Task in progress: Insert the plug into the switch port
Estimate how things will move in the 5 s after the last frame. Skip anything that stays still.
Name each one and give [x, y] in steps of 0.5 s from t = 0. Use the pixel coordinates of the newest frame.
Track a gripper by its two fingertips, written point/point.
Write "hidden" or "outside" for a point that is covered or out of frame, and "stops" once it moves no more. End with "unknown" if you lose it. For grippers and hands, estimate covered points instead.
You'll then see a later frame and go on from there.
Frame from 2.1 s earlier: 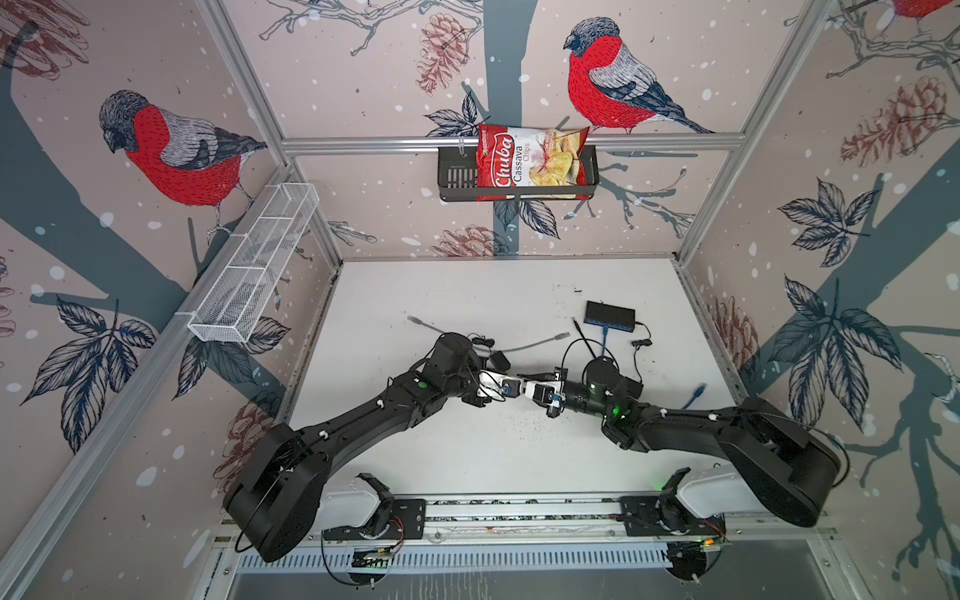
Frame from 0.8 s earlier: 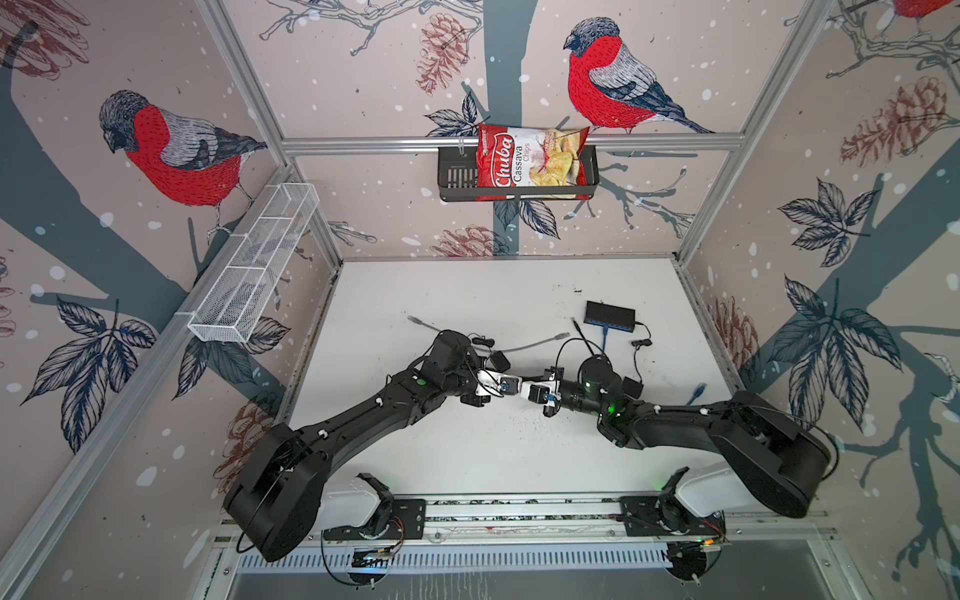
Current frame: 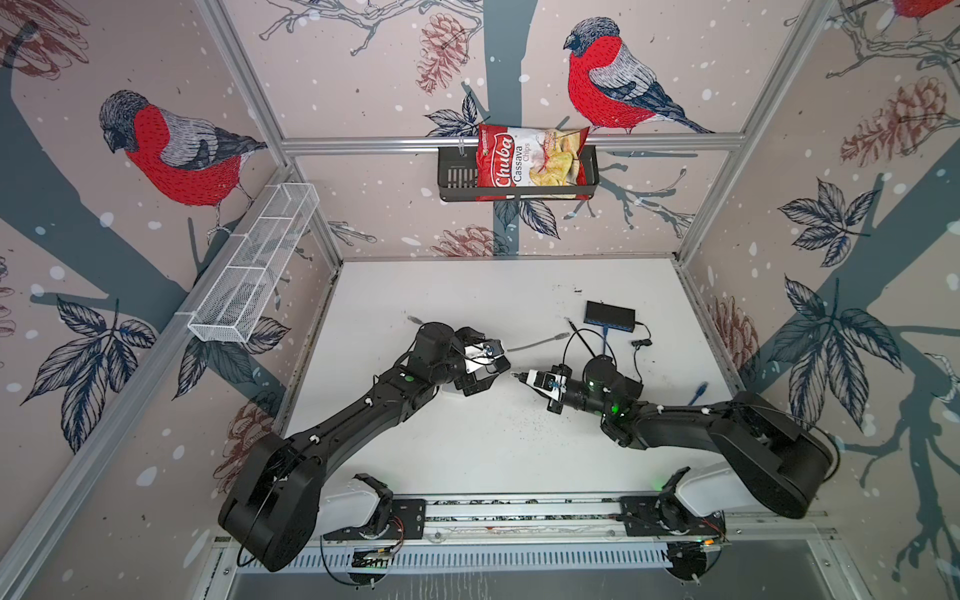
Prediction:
robot's left gripper: [482, 335]/[496, 372] [443, 312]/[476, 325] [429, 340]/[464, 340] [437, 357]/[467, 354] [450, 362]/[476, 360] [457, 364]/[483, 364] [445, 352]/[478, 350] [421, 367]/[454, 360] [420, 368]/[453, 360] [427, 367]/[459, 360] [441, 371]/[469, 364]
robot's right gripper: [521, 380]/[523, 375] [516, 376]/[518, 372] [508, 388]/[509, 384] [499, 389]/[500, 385] [492, 388]/[493, 385] [490, 386]/[492, 382] [488, 388]/[489, 384] [481, 393]/[483, 388] [487, 382]/[488, 378] stops

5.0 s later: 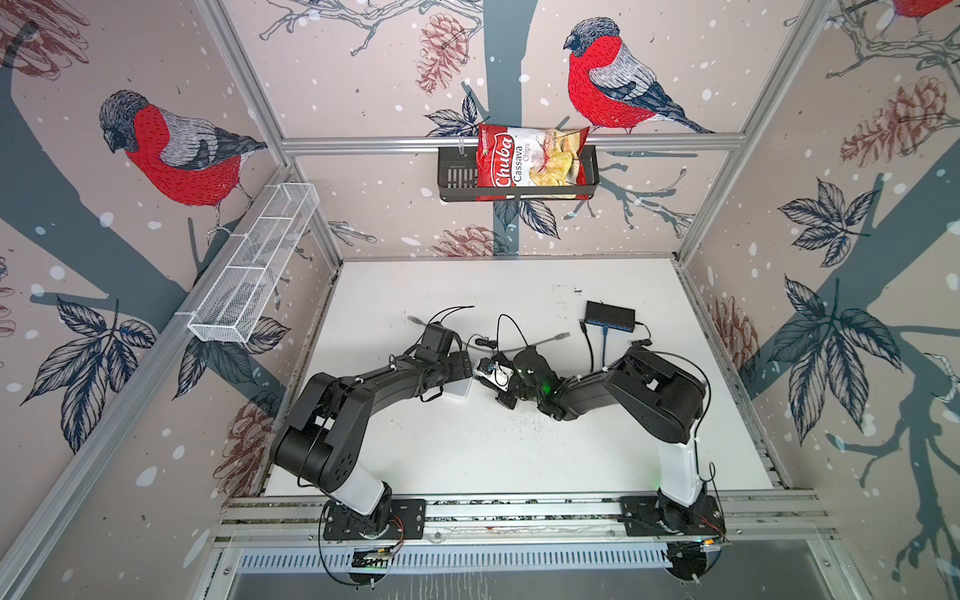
robot's left gripper: [441, 371]/[469, 364] [448, 368]/[474, 363] [450, 366]/[476, 362] [452, 364]/[478, 361] [453, 364]/[478, 364] [456, 364]/[481, 363] [455, 364]/[480, 364] [456, 363]/[481, 365] [460, 362]/[484, 366] [461, 360]/[485, 365] [472, 364]/[498, 374]

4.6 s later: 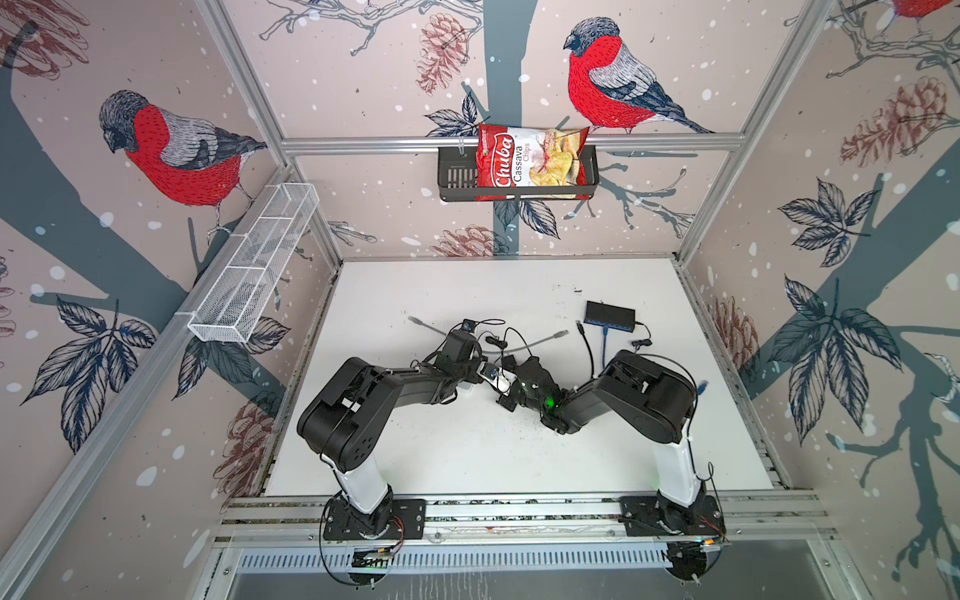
small white network switch: [465, 375] [466, 383] stops
robot's left gripper: [463, 361]/[487, 367] [475, 363]/[505, 373] [468, 370]/[499, 377] [466, 370]/[496, 373] [465, 367]/[495, 372] [465, 364]/[494, 369] [466, 362]/[496, 367] [464, 365]/[495, 369] [462, 369]/[492, 371] [459, 372]/[489, 372] [458, 363]/[487, 362]
robot's right gripper: [484, 380]/[486, 377] [489, 392]/[490, 388] [487, 399]/[488, 395] [484, 397]/[486, 392] [481, 393]/[483, 389] [481, 387]/[482, 383] [481, 386]/[483, 382] [481, 389]/[483, 383] [476, 396]/[482, 381] [478, 384]/[487, 367] [486, 374]/[496, 358]

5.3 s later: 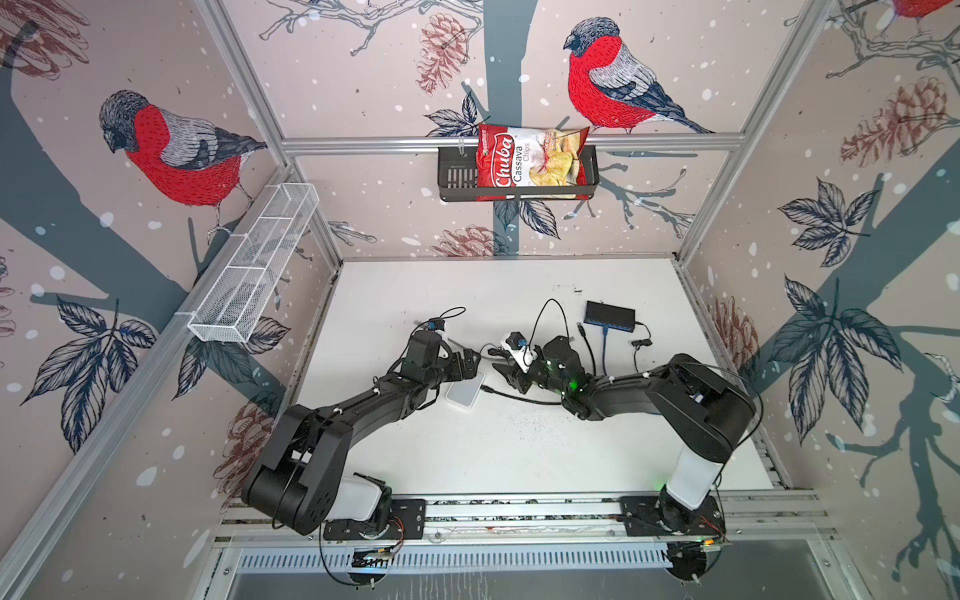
small white network switch: [465, 388] [465, 385] [465, 385] [465, 385] [465, 385] [465, 385] [471, 371] [478, 358] stops
grey ethernet cable: [492, 357] [492, 357] [492, 357] [492, 357] [493, 355] [496, 349] [502, 330] [509, 319] [517, 317] [520, 328] [525, 356]
robot's left gripper: [449, 359]/[479, 356] [423, 349]/[453, 339] [417, 353]/[447, 341] [416, 354]/[446, 343] [415, 357]/[445, 345] [415, 358]/[445, 346] [414, 358]/[444, 347] [414, 360]/[444, 349] [414, 362]/[444, 350] [416, 361]/[445, 350] [413, 339]/[443, 328]
robot's right gripper: [494, 365]/[504, 351] [487, 338]/[496, 328] [467, 345]/[473, 335] [461, 353]/[466, 344] [461, 352]/[463, 348] [467, 344]/[467, 343] [479, 318]/[480, 317] [492, 305]/[493, 304] [503, 296]/[504, 295] [505, 308]/[506, 307] [510, 358]/[511, 356]

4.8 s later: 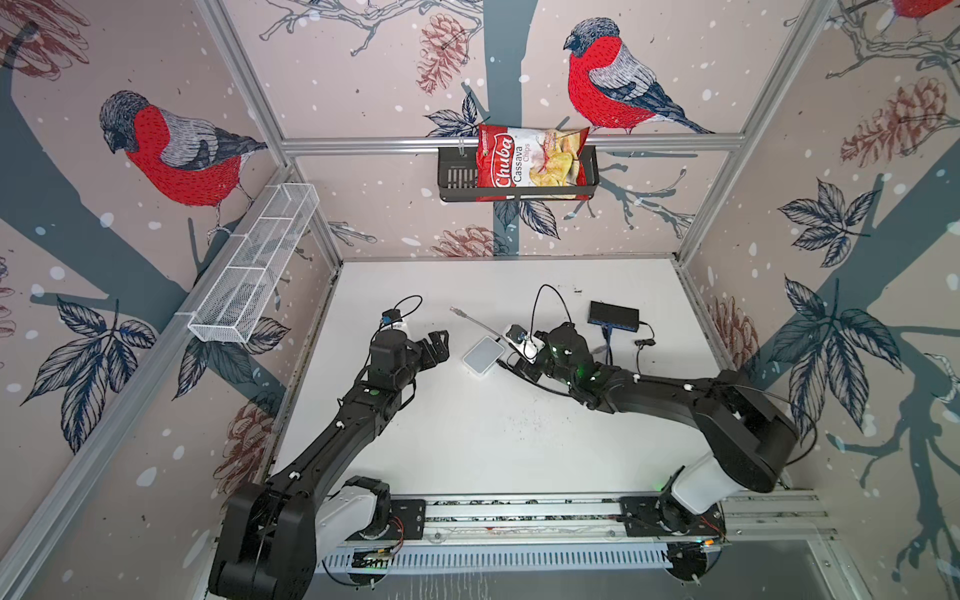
grey ethernet cable: [525, 352] [524, 364] [524, 375] [522, 379] [522, 379] [523, 382] [524, 386] [525, 388] [528, 389] [528, 387] [533, 380]
robot's left gripper: [415, 343]/[446, 333] [417, 337]/[444, 325] [425, 339]/[443, 328] [426, 341]/[440, 332] [435, 342]/[442, 337] [439, 339]/[442, 337] [447, 342]/[450, 341] [458, 340]/[461, 341] [466, 343]/[468, 344] [467, 343]/[469, 345] [455, 337]/[468, 343]
robot's right gripper: [511, 343]/[512, 342] [506, 367]/[506, 365] [505, 369]/[506, 367] [504, 373]/[504, 371] [504, 374]/[505, 372] [503, 374]/[503, 373] [494, 375]/[498, 365] [482, 368]/[486, 356] [475, 372]/[479, 359] [470, 360]/[473, 354] [474, 352]/[475, 349]

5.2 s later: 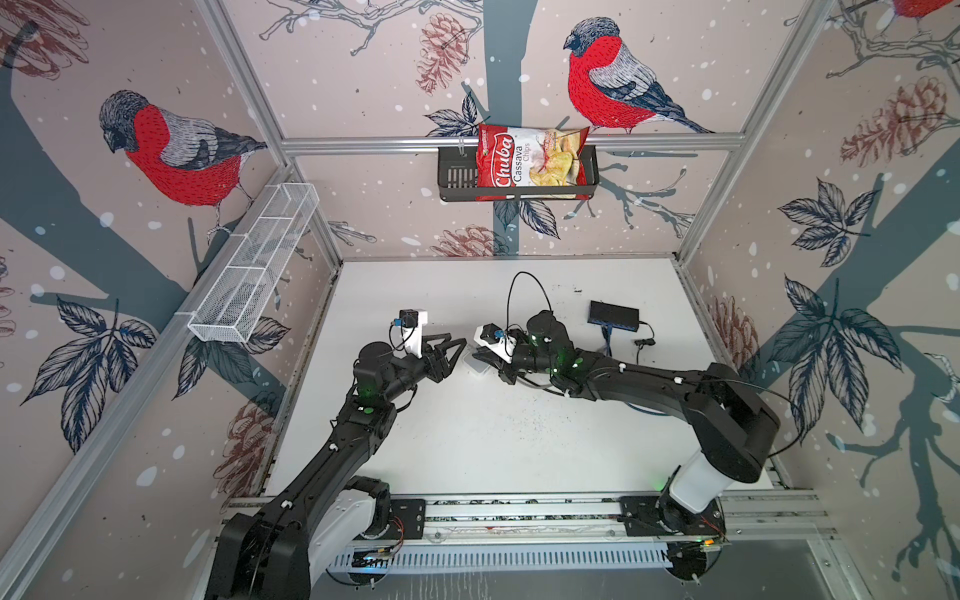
robot's right gripper: [474, 355]/[475, 352] [472, 361]/[473, 359] [468, 363]/[469, 360] [467, 364]/[467, 361] [464, 363]/[465, 361] [470, 378]/[473, 366] [465, 372]/[475, 354] [466, 360]/[475, 346] stops

